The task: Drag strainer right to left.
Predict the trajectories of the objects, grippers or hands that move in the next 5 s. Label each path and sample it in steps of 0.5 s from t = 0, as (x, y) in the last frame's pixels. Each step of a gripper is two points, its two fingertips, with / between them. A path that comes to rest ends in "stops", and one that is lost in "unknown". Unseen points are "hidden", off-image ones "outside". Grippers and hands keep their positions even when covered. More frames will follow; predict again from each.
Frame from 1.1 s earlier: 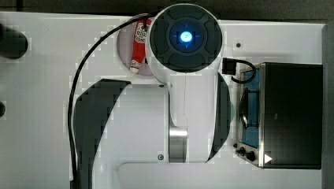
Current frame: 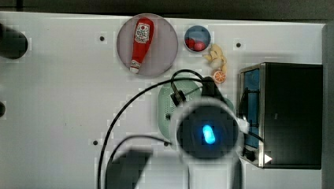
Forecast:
green oval strainer: (180, 111) (180, 111) (180, 112) (180, 113) (175, 113) (161, 109) (139, 111) (117, 108) (101, 106) (88, 106) (73, 107)
gripper: (196, 135)/(180, 105) (178, 139)/(171, 116) (173, 114)/(169, 91) (168, 125)/(166, 105) (163, 126)/(161, 105) (147, 124)/(147, 103) (126, 128)/(125, 108) (104, 120)/(104, 100) (89, 122)/(89, 102) (75, 122)/(76, 101) (59, 122)/(59, 101)

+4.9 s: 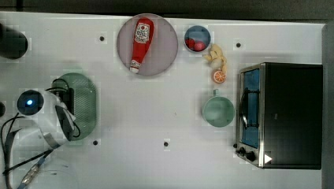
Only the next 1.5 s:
green oval strainer: (75, 107) (68, 110) stops
gripper: (64, 121)/(64, 100) (55, 125)/(56, 104) (69, 125)/(65, 104) (84, 91)/(67, 63)

